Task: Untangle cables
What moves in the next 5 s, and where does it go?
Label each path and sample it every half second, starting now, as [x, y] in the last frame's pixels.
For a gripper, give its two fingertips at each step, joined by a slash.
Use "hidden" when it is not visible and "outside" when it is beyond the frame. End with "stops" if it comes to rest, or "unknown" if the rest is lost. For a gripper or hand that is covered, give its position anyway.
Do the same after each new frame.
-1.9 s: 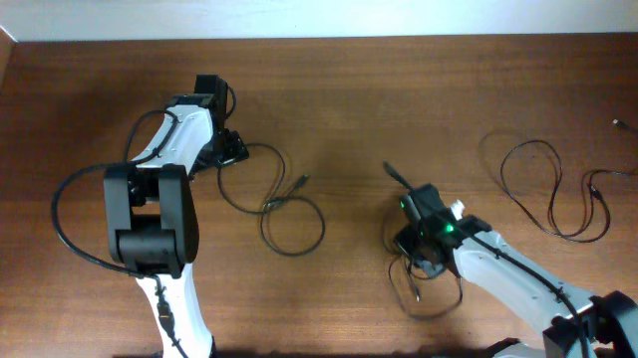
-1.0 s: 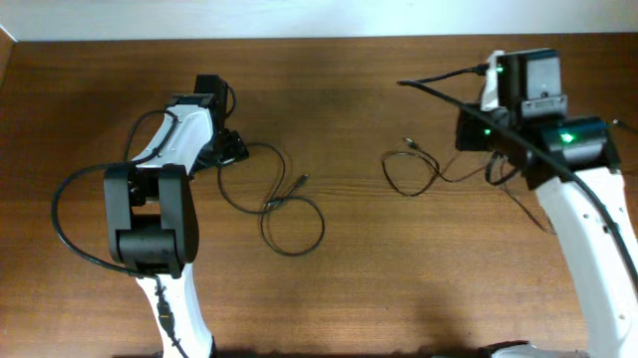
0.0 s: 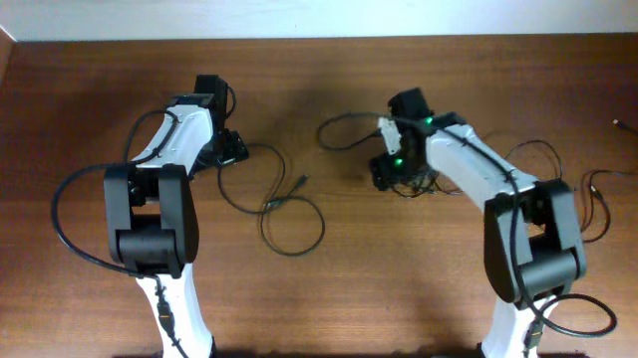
short thin black cable: [427, 179] [424, 184] [427, 191] [493, 182] [529, 178] [518, 181] [507, 184] stops
long thin black cable: [567, 188] [567, 188] [567, 188] [577, 196] [583, 201] stops
robot's right gripper: [377, 181]/[408, 171] [393, 191]/[404, 187] [389, 192]/[389, 192] [515, 126]/[515, 126] [530, 147]/[574, 169] [451, 140]/[492, 147] stops

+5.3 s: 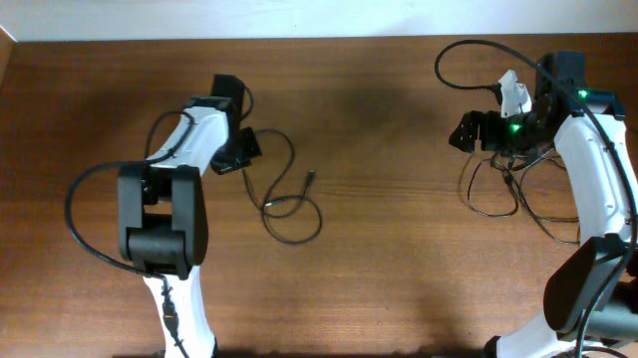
thick black cable: [283, 190] [339, 209] [335, 207] [335, 207] [335, 207] [336, 211] [336, 211] [338, 212] [350, 188] [397, 148] [461, 141]
robot's left gripper: [244, 169]/[244, 169] [318, 186]/[318, 186] [269, 156]/[314, 152] [188, 157]/[230, 139] [180, 156]/[222, 138] stops
robot's right gripper: [451, 140]/[492, 147] [451, 140]/[492, 147] [433, 148]/[471, 152] [326, 226]/[342, 188] [330, 240]/[332, 210] [335, 234]/[336, 220] [332, 234]/[335, 200] [342, 227]/[343, 214] [334, 191]/[335, 191] [440, 125]/[440, 124] [450, 137]/[493, 122]

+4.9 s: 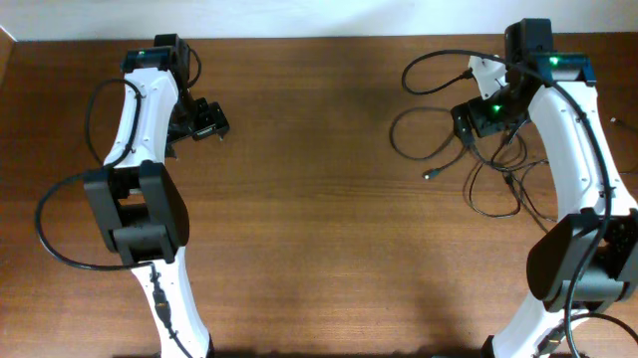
robot's right gripper: [456, 132]/[500, 116] [448, 136]/[490, 122] [448, 136]/[490, 122] [448, 136]/[490, 122] [466, 116]/[516, 97] [504, 119]/[575, 92] [539, 193]/[636, 160] [553, 301]/outside [521, 354]/[596, 314] [498, 342]/[570, 313] [482, 234]/[555, 216]

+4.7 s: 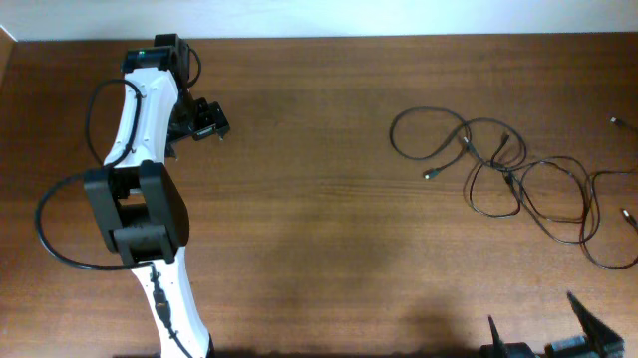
robot's left gripper: [179, 156]/[221, 138] [179, 156]/[221, 138] [179, 156]/[221, 138] [179, 156]/[221, 138] [179, 156]/[221, 138] [127, 113]/[181, 84] [76, 177]/[143, 142] [134, 287]/[193, 256] [164, 231]/[211, 208] [186, 221]/[229, 211] [179, 219]/[231, 219]
robot's right gripper: [493, 316]/[566, 293] [461, 226]/[522, 207] [453, 214]/[512, 199] [444, 225]/[497, 208] stops

